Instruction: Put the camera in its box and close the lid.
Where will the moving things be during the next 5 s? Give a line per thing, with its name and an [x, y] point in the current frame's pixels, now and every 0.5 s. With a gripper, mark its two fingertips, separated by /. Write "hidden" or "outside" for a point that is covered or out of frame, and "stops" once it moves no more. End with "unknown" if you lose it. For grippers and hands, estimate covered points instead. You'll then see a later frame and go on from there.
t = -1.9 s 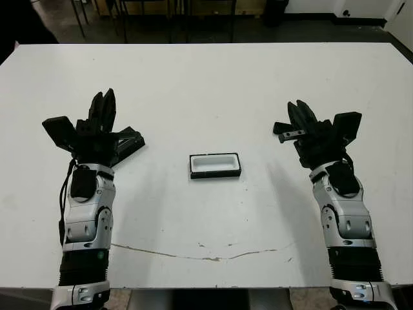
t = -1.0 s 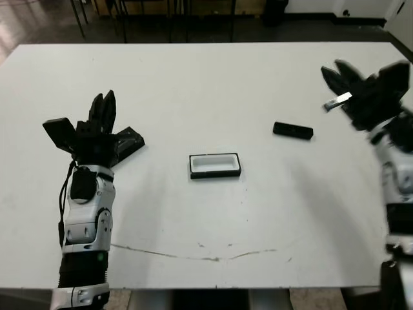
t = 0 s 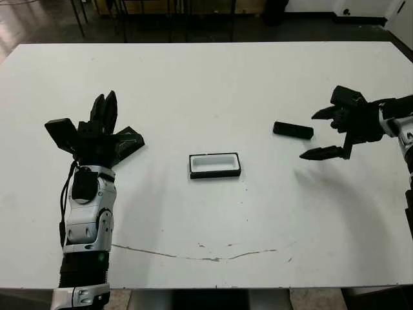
slim black pocket camera: [293, 130] [293, 130] [293, 130] [293, 130] [288, 130] [282, 130] [276, 132] [267, 134] [260, 131] [252, 122] [245, 113]
left gripper: [103, 94]/[113, 90] [103, 94]/[114, 91] [104, 94]/[114, 91] [104, 94]/[115, 91] [104, 95]/[115, 91] [104, 95]/[115, 92] [105, 96]/[116, 92] [107, 98]/[118, 95] [108, 100]/[119, 97] stops
right gripper: [299, 156]/[311, 118] [293, 144]/[314, 112] [287, 136]/[316, 109] [281, 141]/[310, 117] [282, 142]/[304, 124] [283, 142]/[297, 129] [283, 144]/[293, 134] [269, 134]/[275, 123] [258, 124]/[261, 112] [253, 115]/[255, 102] [247, 106]/[249, 92]

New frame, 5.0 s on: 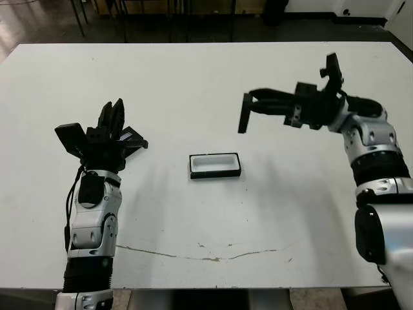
slim black pocket camera: [245, 113] [226, 128] [206, 143] [199, 149] [200, 150] [201, 151] [207, 154] [217, 160] stops
right gripper: [247, 106]/[249, 92] [225, 121]/[227, 107] [203, 136]/[204, 122] [195, 143]/[196, 129] [196, 144]/[198, 131] [198, 145]/[199, 132] [217, 140]/[219, 129] [250, 130]/[252, 123] [256, 127]/[258, 120] [249, 138]/[252, 119] [246, 150]/[249, 125]

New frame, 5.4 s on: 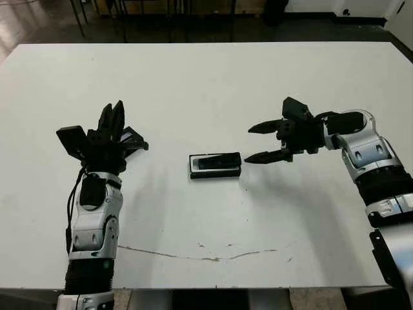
right gripper: [244, 160]/[248, 131] [238, 158]/[240, 142] [234, 153]/[236, 145] [237, 151]/[237, 144] [239, 146]/[242, 131] [234, 158]/[239, 125] [227, 171]/[231, 135] [225, 171]/[228, 143] [226, 169]/[227, 146] [226, 166]/[227, 149] [226, 170]/[225, 151]

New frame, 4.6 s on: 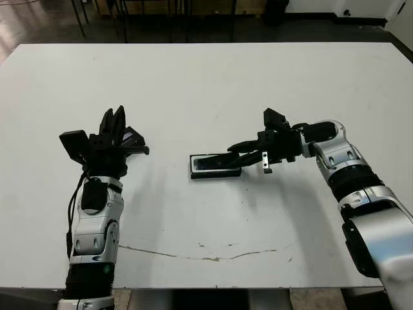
black box lid: [116, 149] [116, 149] [116, 149] [116, 149] [116, 149] [116, 149] [116, 149] [116, 149] [116, 148] [116, 148] [131, 143]
left gripper: [112, 108]/[122, 105] [112, 109]/[122, 106] [112, 109]/[122, 106] [113, 110]/[123, 107] [112, 110]/[122, 107] [71, 88]/[90, 92] [81, 90]/[116, 120] [92, 111]/[124, 144] [95, 122]/[127, 155] [100, 134]/[126, 158] [119, 137]/[139, 158]
right gripper: [226, 166]/[227, 150] [226, 171]/[225, 151] [226, 175]/[223, 153] [230, 180]/[225, 151] [234, 138]/[247, 96] [270, 108]/[290, 94] [285, 101]/[292, 96] [285, 104]/[291, 99] [285, 106]/[291, 101] stops

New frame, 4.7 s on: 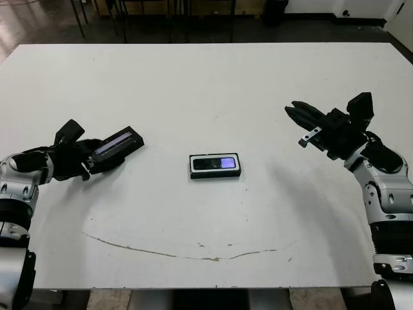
black box lid: [116, 147] [141, 140] [167, 133] [181, 141] [192, 154] [205, 161] [220, 163] [223, 165] [216, 165] stops
left gripper: [103, 141]/[125, 160] [130, 134]/[148, 157] [156, 126]/[171, 154] [169, 133]/[182, 163] [179, 144]/[190, 175] [192, 151]/[202, 183] [207, 151]/[218, 184] [212, 151]/[221, 184] [217, 148]/[226, 183] [200, 120]/[221, 148] [183, 92]/[215, 113]
right gripper: [285, 107]/[292, 102] [284, 108]/[291, 104] [284, 110]/[291, 105] [283, 111]/[290, 106] [282, 112]/[289, 107] [282, 113]/[289, 107] [283, 113]/[290, 108] [282, 116]/[288, 110] [280, 116]/[287, 111] stops

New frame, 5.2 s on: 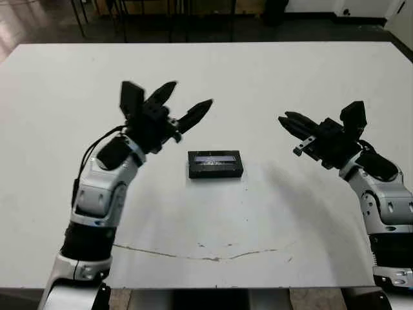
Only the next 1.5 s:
left gripper: [177, 81]/[213, 99] [174, 88]/[202, 102] [172, 95]/[191, 104] [169, 102]/[180, 107]
right gripper: [278, 118]/[285, 112] [280, 115]/[286, 110] [281, 113]/[288, 109] [283, 110]/[290, 107]

